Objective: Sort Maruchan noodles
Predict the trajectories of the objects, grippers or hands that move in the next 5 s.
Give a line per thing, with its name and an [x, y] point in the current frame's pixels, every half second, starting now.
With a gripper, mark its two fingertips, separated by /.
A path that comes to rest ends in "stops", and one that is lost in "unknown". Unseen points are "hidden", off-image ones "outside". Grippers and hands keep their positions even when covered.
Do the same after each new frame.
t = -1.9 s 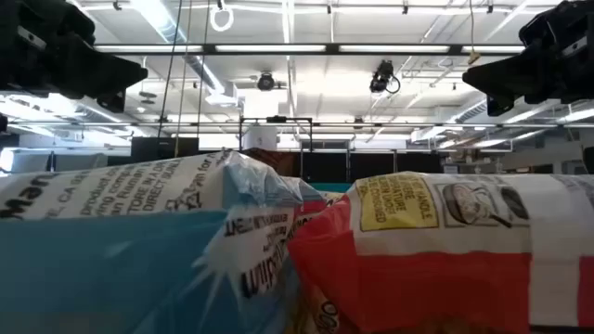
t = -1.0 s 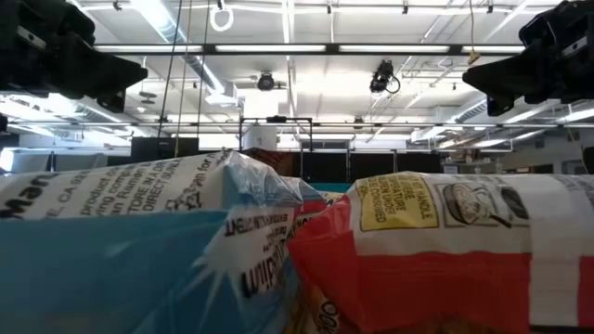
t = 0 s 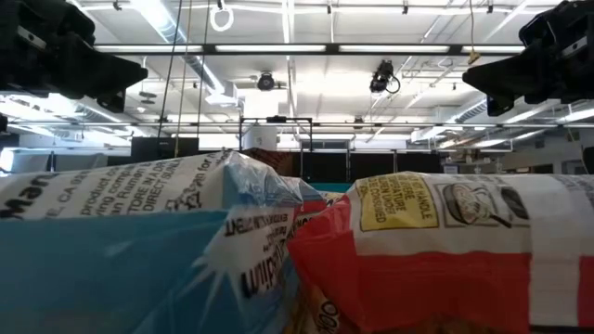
blue and yellow ramen packet: hidden hidden hidden hidden hidden hidden hidden [520, 208] [483, 157] [440, 125] [433, 146]
robot's left gripper: [146, 75]/[142, 71] [146, 75]/[142, 71] [153, 58]/[149, 54] stops
robot's right gripper: [465, 77]/[461, 80] [465, 76]/[461, 80] [471, 35]/[466, 41] [459, 53]/[454, 60] [512, 66]/[501, 74] outside [584, 236]/[546, 206] [522, 186]/[521, 185] [486, 123]/[486, 123] [442, 96]/[443, 96] [440, 127]/[440, 127]

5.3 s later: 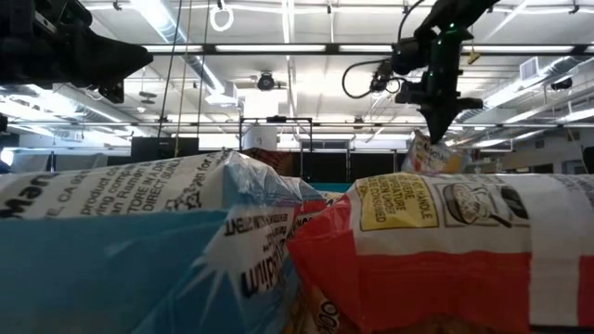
blue and yellow ramen packet: [434, 165] [430, 175] [427, 181] hidden hidden hidden hidden hidden [470, 175] [473, 185] [476, 186]
robot's right gripper: [437, 144]/[437, 144] [434, 163]/[434, 163] [422, 168]/[433, 168] [433, 162]/[451, 161] [451, 192]/[464, 191] [433, 197]/[444, 200] [429, 203]/[432, 204] [456, 160]/[457, 160] [472, 157]/[472, 157] [476, 170]/[478, 169] [461, 157]/[469, 150]

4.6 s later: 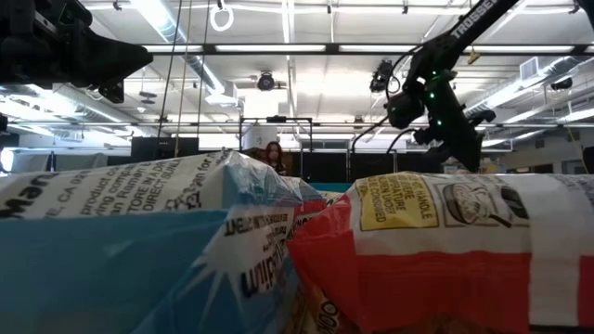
red and white ramen packet: [459, 260] [459, 260] [459, 260] [459, 260] [459, 260] [459, 260] [465, 260] [472, 260] [472, 260] [472, 260] [466, 260]
robot's right gripper: [476, 170]/[478, 167] [450, 150]/[459, 144] outside outside outside outside outside outside [481, 47]/[481, 47] [440, 58]/[440, 59] [523, 166]/[496, 152]

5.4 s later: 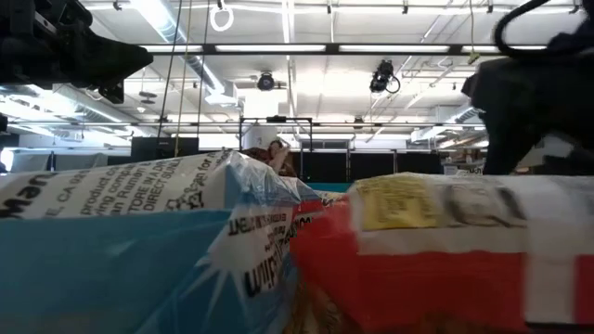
blue and yellow ramen packet: hidden hidden hidden hidden hidden hidden [428, 163] [428, 177] [422, 180] [416, 182] [412, 184]
red and white ramen packet: [459, 260] [441, 255] stops
robot's right gripper: [509, 214]/[482, 188] [509, 220]/[481, 199] [483, 225]/[474, 213] [446, 126]/[446, 126] [425, 108]/[426, 108] [417, 129]/[418, 129] [425, 142]/[425, 142] [422, 158]/[422, 159] [416, 168]/[416, 168] [401, 158]/[409, 163] [368, 78]/[374, 84]

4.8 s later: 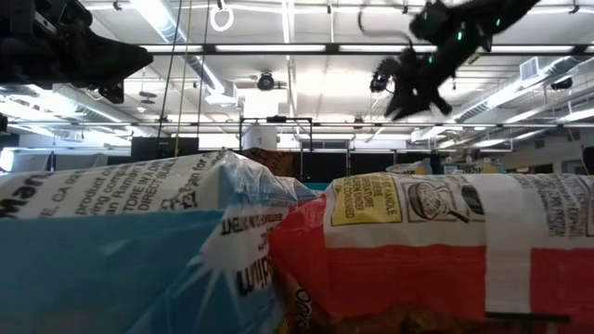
blue and yellow ramen packet: [131, 251] [131, 251] [131, 251] [131, 251] [124, 237] [144, 109] [371, 51] [522, 180] [522, 187] [522, 187] hidden
red and white ramen packet: [441, 255] [441, 255] [441, 255] [449, 263] [441, 258] [481, 256] [481, 256] [471, 241] [471, 241] [470, 243] [468, 247]
robot's right gripper: [383, 113]/[390, 118] [344, 36]/[346, 46] [303, 74]/[291, 80] [311, 192]/[244, 155] [262, 216]/[228, 190] [194, 11]/[194, 12] outside outside [409, 88]/[396, 107] [398, 46]/[410, 94] outside

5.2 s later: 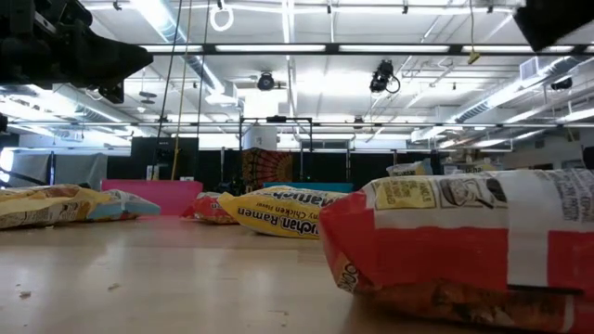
blue and yellow ramen packet: hidden hidden hidden hidden [480, 89] [460, 105] [445, 142] [429, 168] [429, 173] [430, 169] [433, 172]
robot's right gripper: outside [579, 214]/[549, 195] [562, 223]/[553, 206] [520, 137]/[520, 137] [457, 52]/[457, 52] [459, 75]/[459, 75] [435, 121]/[435, 120] [434, 152]/[434, 152] [429, 149]/[429, 149] [435, 152]/[435, 152] [441, 146]/[441, 146]

